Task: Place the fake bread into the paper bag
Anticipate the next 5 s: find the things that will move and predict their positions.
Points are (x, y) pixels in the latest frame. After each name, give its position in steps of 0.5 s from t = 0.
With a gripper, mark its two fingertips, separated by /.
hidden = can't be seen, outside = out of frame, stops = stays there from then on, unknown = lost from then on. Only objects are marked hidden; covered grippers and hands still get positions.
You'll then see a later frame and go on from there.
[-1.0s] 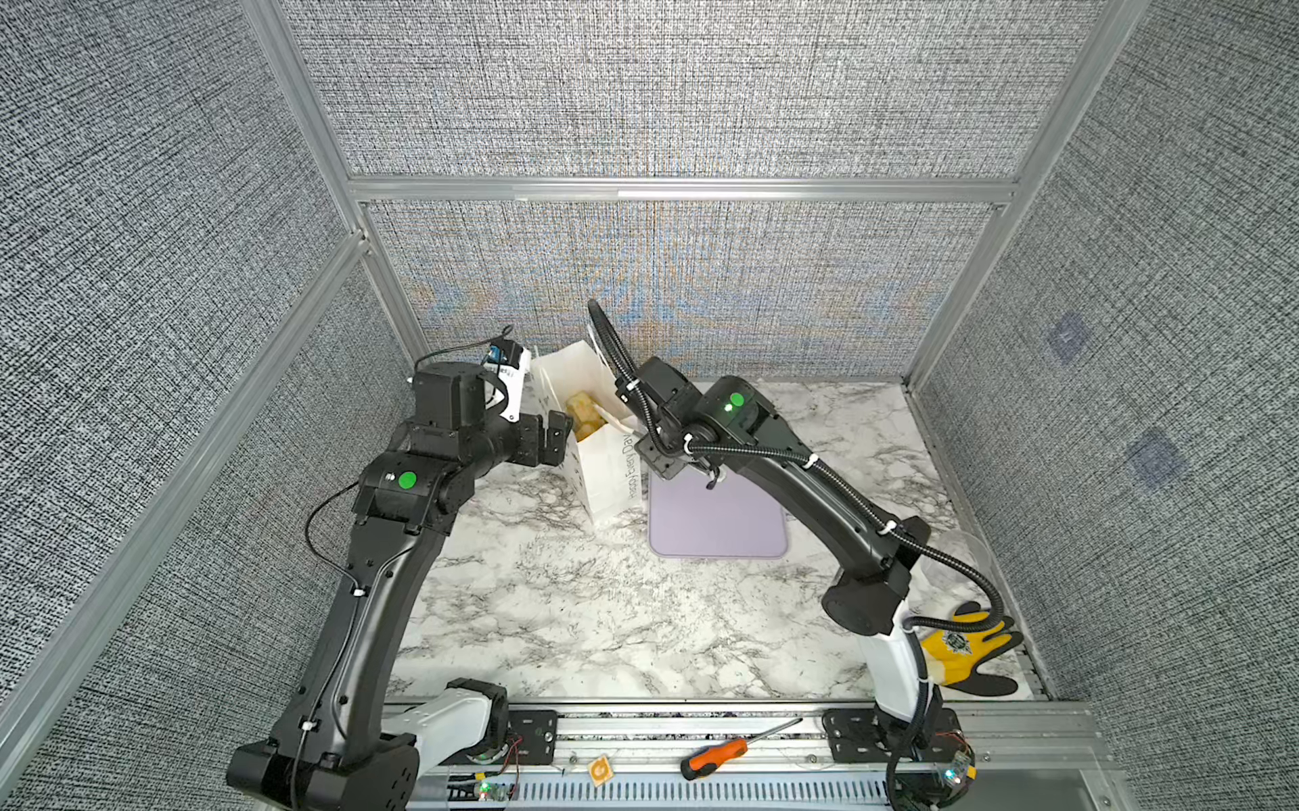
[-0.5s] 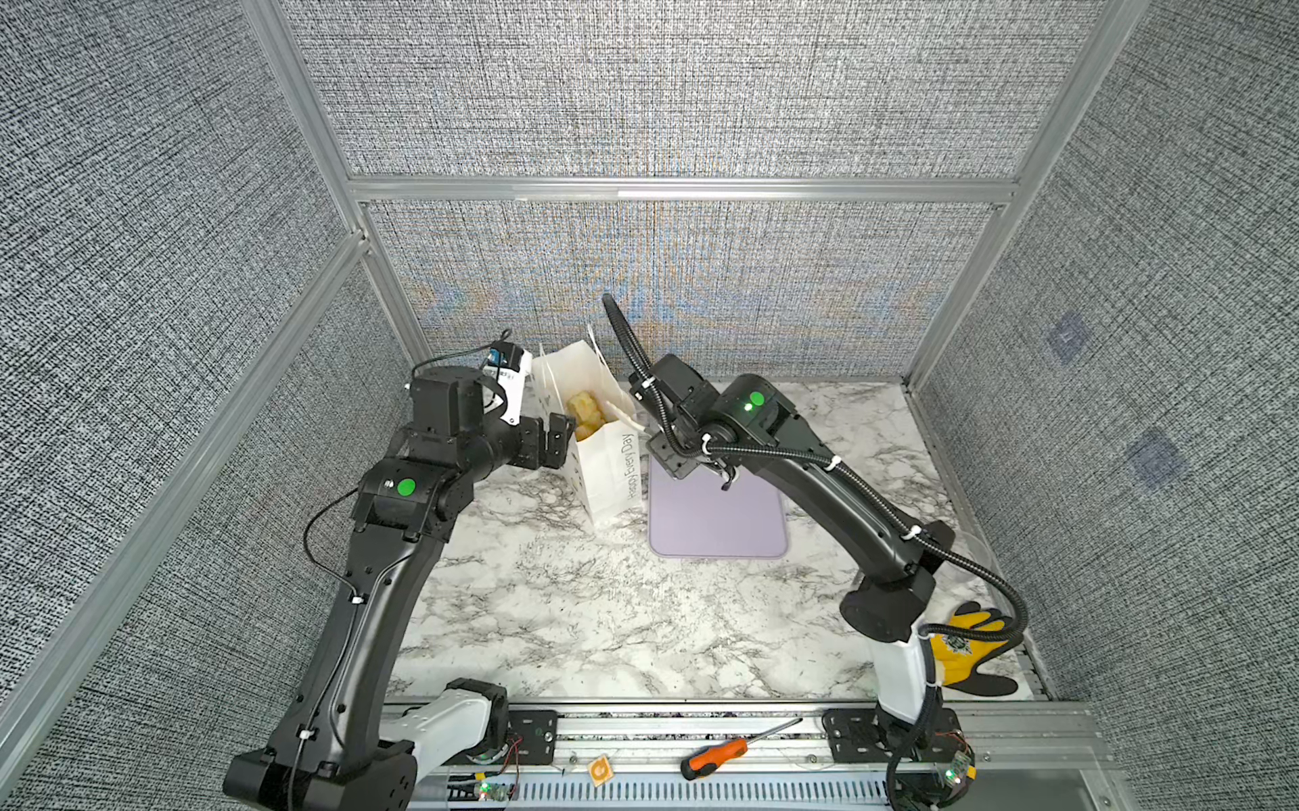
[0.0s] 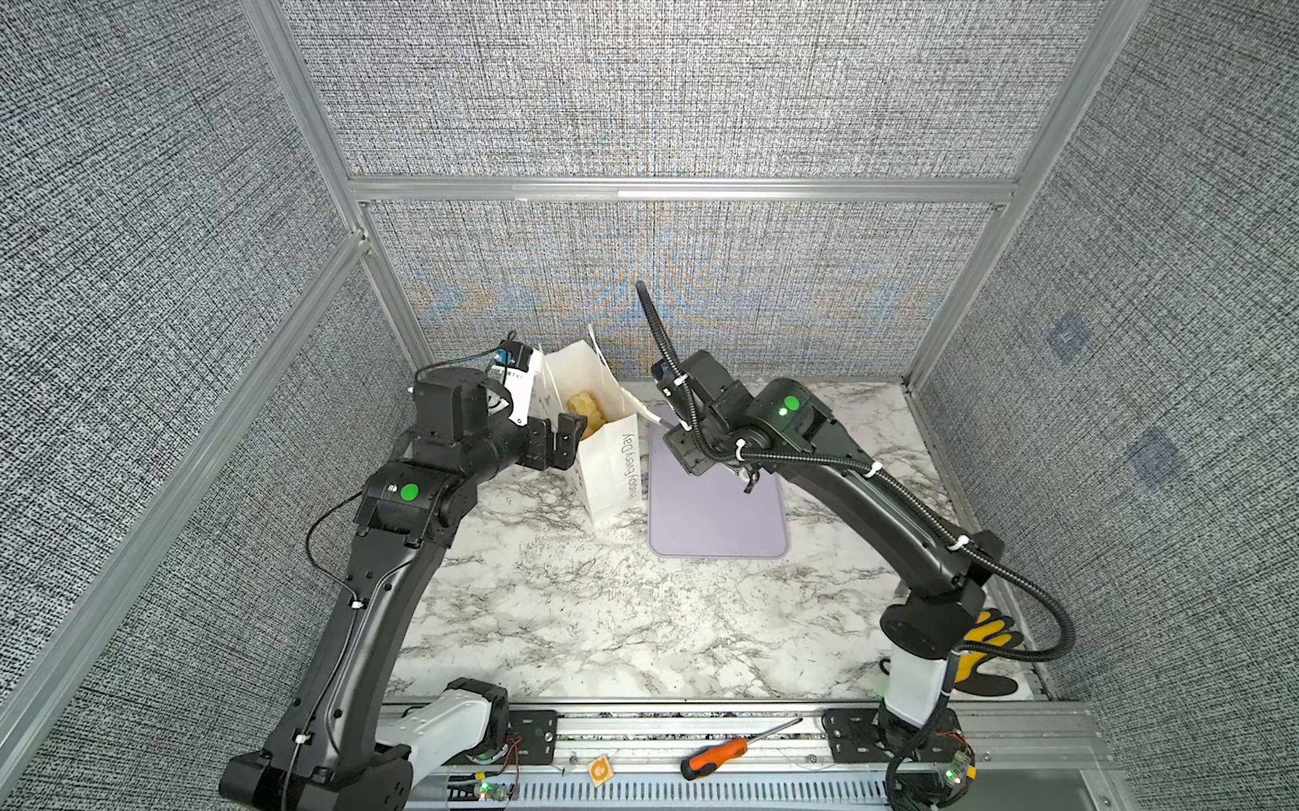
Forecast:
metal tongs with white tips: (666, 424) (694, 426) (769, 442) (820, 464) (820, 472) (814, 478) (811, 482) stops
left gripper: (574, 456)/(585, 418) (597, 458)/(613, 418) (617, 462)/(635, 420) (623, 466)/(643, 426) (644, 479)/(669, 441) (646, 480)/(671, 443) (647, 482)/(671, 445) (646, 485)/(669, 447) (644, 487)/(664, 447) (623, 494)/(636, 450) (575, 512)/(576, 479)
right gripper: (668, 438)/(686, 428) (694, 440)/(714, 430) (761, 454)/(786, 448) (810, 478)/(836, 476) (811, 487)/(836, 485) (802, 494)/(831, 492) (796, 497)/(828, 495) (793, 498)/(828, 496) (789, 497)/(833, 496) (801, 487)/(844, 487) (827, 507)/(868, 506)

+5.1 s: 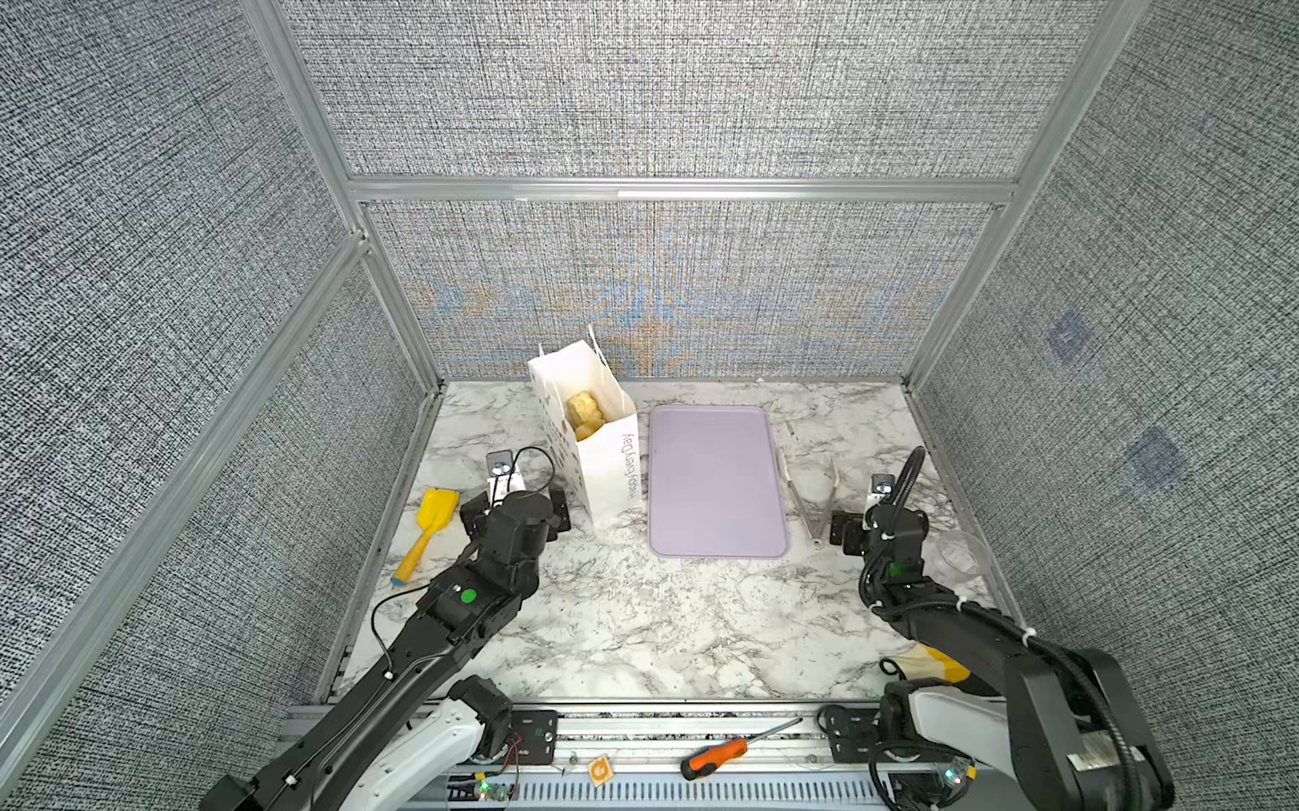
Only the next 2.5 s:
left gripper: (562, 517)/(560, 487) (483, 520)/(530, 503) (451, 516)/(515, 504) (452, 506)/(513, 494) (457, 494)/(518, 485) (459, 493)/(520, 485)
right gripper: (834, 513)/(875, 511) (836, 494)/(878, 496) stops

